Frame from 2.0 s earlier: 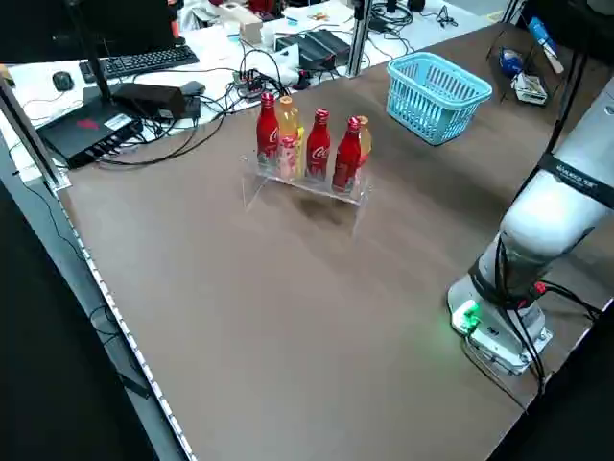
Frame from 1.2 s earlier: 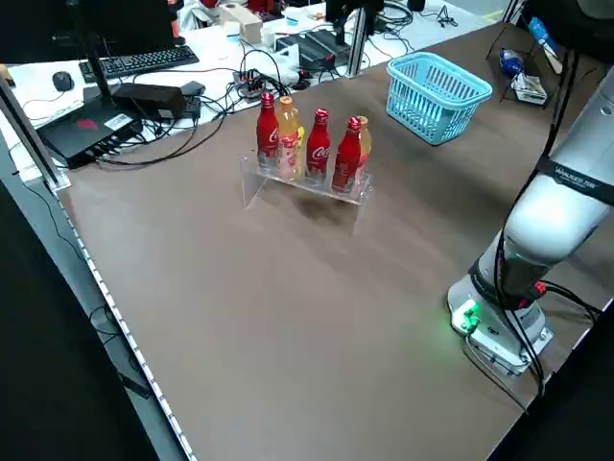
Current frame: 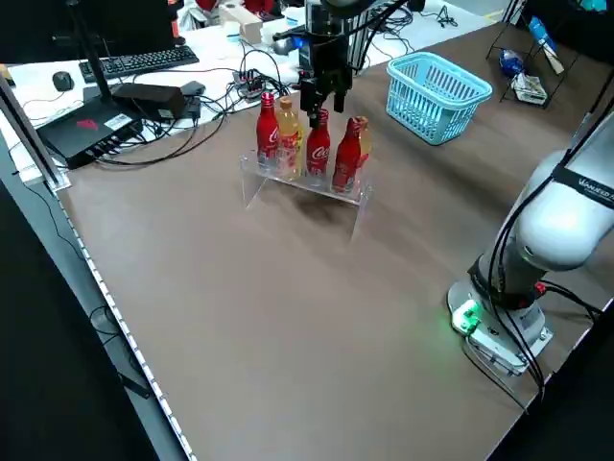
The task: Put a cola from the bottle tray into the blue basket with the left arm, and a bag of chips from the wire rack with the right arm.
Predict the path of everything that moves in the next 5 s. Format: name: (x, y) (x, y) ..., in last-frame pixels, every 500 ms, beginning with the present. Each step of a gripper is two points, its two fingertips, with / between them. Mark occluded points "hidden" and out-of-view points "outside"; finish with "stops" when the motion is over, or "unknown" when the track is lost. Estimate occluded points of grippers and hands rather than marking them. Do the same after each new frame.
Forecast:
red cola bottle: (319, 147) (319, 147) (319, 147) (319, 148) (320, 149) (331, 120) (346, 81) (386, 68) (430, 59) (443, 63) (445, 72)
left gripper: (314, 127)/(339, 111) (314, 129)/(333, 117) (314, 131)/(327, 122) (315, 132)/(327, 123) (317, 132)/(328, 123) (330, 101)/(339, 92) (346, 58)/(355, 50) (388, 45)/(395, 38) (434, 37)/(439, 31) (449, 42)/(453, 36) (453, 52)/(457, 46)

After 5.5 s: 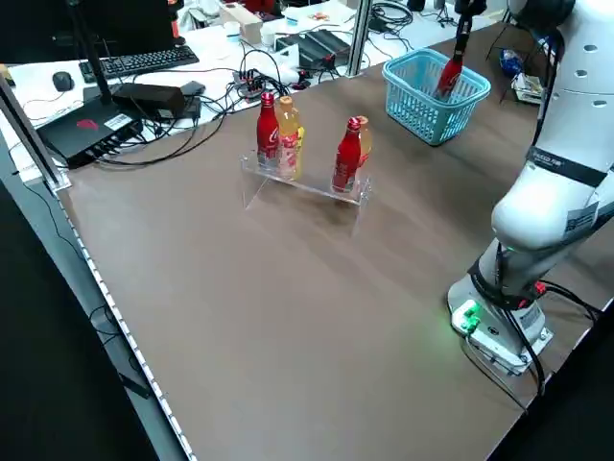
red cola bottle: (448, 81) (446, 93) (444, 105) (443, 109) stops
teal bag of chips: hidden hidden (471, 45) (463, 51) (453, 58) (444, 68) hidden hidden hidden hidden hidden
left gripper: (457, 63)/(460, 57) (454, 77)/(458, 71) (450, 91)/(455, 85) (440, 82)/(445, 75) (429, 70)/(435, 60) (399, 52)/(411, 44) (374, 43)/(394, 37) (364, 38)/(388, 32) (362, 30)/(388, 25) (360, 23)/(388, 17) (359, 16)/(388, 11)
right gripper: outside outside (469, 42)/(475, 44) (462, 48)/(467, 50) (453, 54)/(458, 57) (444, 64)/(449, 67) (439, 69)/(446, 72) (436, 69)/(445, 72) outside outside outside

